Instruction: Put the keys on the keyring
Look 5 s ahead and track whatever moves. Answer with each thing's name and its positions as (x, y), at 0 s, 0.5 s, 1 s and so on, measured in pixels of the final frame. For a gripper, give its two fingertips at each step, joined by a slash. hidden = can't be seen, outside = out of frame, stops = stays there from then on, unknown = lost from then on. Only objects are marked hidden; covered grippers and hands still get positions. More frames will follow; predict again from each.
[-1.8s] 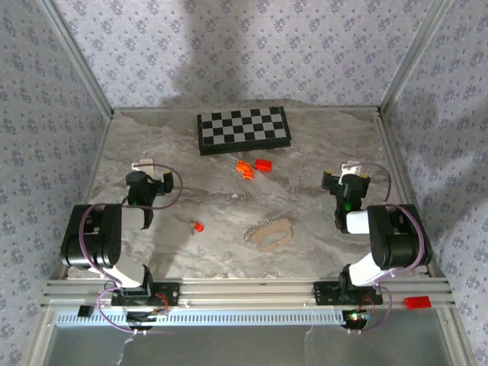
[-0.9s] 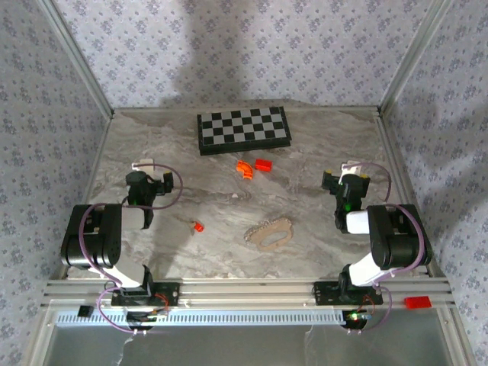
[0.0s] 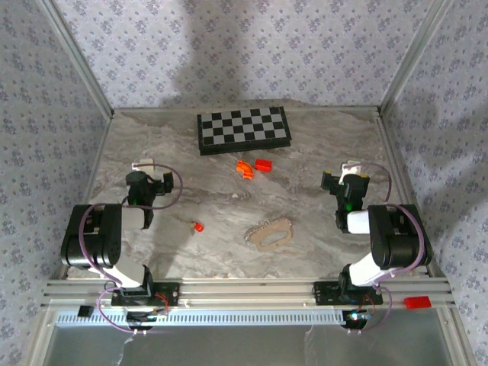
robot's left gripper: (139, 175)/(165, 172) (139, 175)/(165, 172) (139, 175)/(165, 172) (139, 175)/(165, 172) (139, 175)/(165, 172) (135, 171)/(162, 168) (152, 171)/(180, 171) (190, 193)/(214, 198) (228, 223)/(243, 237) (249, 233)/(258, 244) (250, 239)/(256, 248)
robot's right gripper: (331, 172)/(357, 175) (331, 172)/(357, 175) (331, 172)/(357, 175) (331, 172)/(357, 175) (331, 172)/(357, 175) (332, 168)/(360, 171) (320, 166)/(349, 169) (288, 197)/(316, 194) (283, 215)/(308, 214) (298, 217)/(322, 221) (307, 214)/(330, 221)

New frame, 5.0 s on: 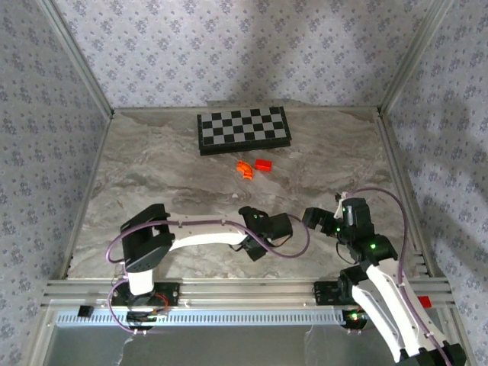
robot's left gripper: (250, 239)/(256, 248) (248, 238)/(253, 247) (246, 238)/(250, 245) (250, 240)/(253, 246) (249, 239)/(252, 245) (248, 237)/(251, 243) (248, 237)/(250, 242) (247, 239)/(247, 240) (249, 237)/(249, 237) (252, 227)/(252, 227) (250, 214)/(250, 214)
robot's right gripper: (306, 214)/(330, 221) (307, 214)/(330, 221) (308, 213)/(331, 221) (309, 213)/(331, 221) (309, 213)/(332, 221) (310, 213)/(332, 221) (310, 212)/(333, 221) (311, 212)/(334, 220) (311, 211)/(334, 220) (306, 199)/(327, 203) (287, 208)/(299, 196)

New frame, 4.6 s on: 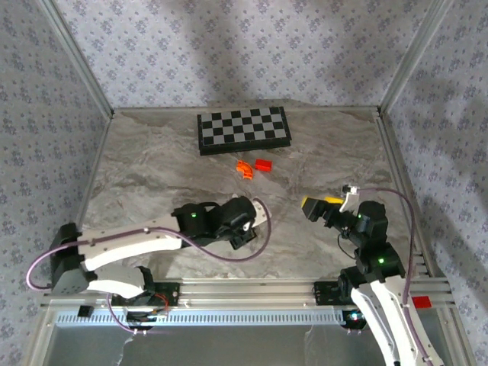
metal keyring holder plate: hidden hidden (260, 243) (260, 245) (260, 245) (260, 246) (259, 248) (256, 237) (262, 227) (264, 219) (262, 225)
robot's left gripper: (251, 224)/(251, 224) (249, 213)/(249, 213) (253, 220)/(253, 220) (254, 226)/(254, 226) (255, 228)/(255, 228) (256, 229)/(256, 229) (257, 230)/(257, 230) (255, 224)/(256, 232) (243, 211)/(253, 239) (243, 210)/(252, 228) (249, 219)/(253, 233)
robot's right gripper: (304, 198)/(324, 199) (281, 217)/(290, 201) (270, 239)/(272, 223) (262, 241)/(264, 228) (261, 237)/(263, 228) (260, 236)/(262, 226) (259, 233)/(260, 228) (259, 229)/(259, 228) (263, 211)/(264, 211) (266, 203)/(266, 203) (260, 218)/(260, 218)

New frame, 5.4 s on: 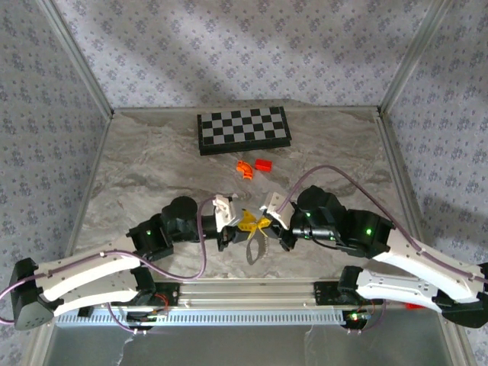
metal keyring holder plate: (258, 244) (268, 238) (255, 240) (251, 252) stops
robot's left gripper: (255, 219)/(257, 225) (259, 219)/(261, 231) (257, 225)/(258, 231) (257, 225)/(258, 234) (258, 231)/(258, 234) (256, 232)/(256, 232) (255, 229)/(255, 229) (255, 229)/(255, 229) (250, 226)/(251, 233) (253, 226)/(254, 235) (256, 231)/(256, 235)
robot's right gripper: (259, 224)/(259, 224) (263, 225)/(263, 225) (263, 230)/(263, 229) (261, 233)/(261, 233) (259, 234)/(259, 234) (256, 240)/(259, 224) (257, 237)/(259, 227) (258, 231)/(258, 230) (259, 236)/(259, 236) stops

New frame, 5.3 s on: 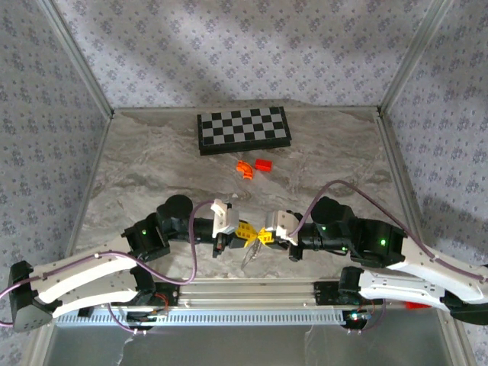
metal keyring holder plate: (252, 252) (255, 239) (234, 225) (213, 210) (194, 196) (182, 182) (177, 178) (174, 177) (171, 176) stops
robot's left gripper: (257, 234)/(257, 234) (252, 225)/(252, 225) (236, 213)/(236, 213) (208, 185)/(208, 185) (190, 178)/(190, 178) (175, 165)/(175, 165) (170, 162)/(170, 162) (166, 163)/(166, 163) (159, 162)/(159, 162) (156, 161)/(156, 161) (154, 161)/(154, 161)
robot's right gripper: (259, 237)/(259, 236) (261, 245)/(266, 219) (266, 215)/(282, 195) (252, 213)/(268, 197) (232, 216)/(246, 205) (207, 214)/(219, 207) (196, 214)/(204, 209) (193, 216)/(200, 212) (192, 218)/(198, 214) (190, 218)/(195, 215) (190, 219)/(194, 217)

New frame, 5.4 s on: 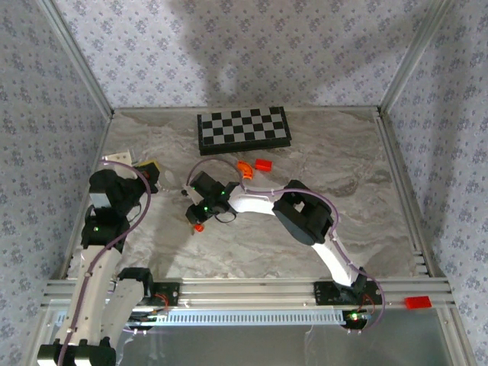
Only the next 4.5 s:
metal keyring holder plate: (166, 177) (165, 177) (166, 178) (188, 187) (198, 194) (206, 204) (210, 208) stops
key with red tag: (197, 226) (205, 229) (228, 228) (248, 232) (253, 236) (254, 236) (254, 236) (254, 236) (255, 236) (262, 237)
robot's left gripper: (153, 162)/(153, 162) (153, 162)/(153, 162) (158, 163)/(158, 163) (184, 171)/(184, 171) (198, 179)/(198, 179) (201, 188)/(201, 188) (204, 197)/(204, 197) stops
robot's right gripper: (190, 219)/(192, 218) (192, 219)/(193, 218) (230, 215)/(230, 215) (255, 235)/(256, 235) (256, 237)/(262, 234) (262, 234)/(271, 229) (261, 239)/(268, 235) (259, 241)/(262, 239) (261, 239)/(261, 238) (271, 239)/(271, 239)

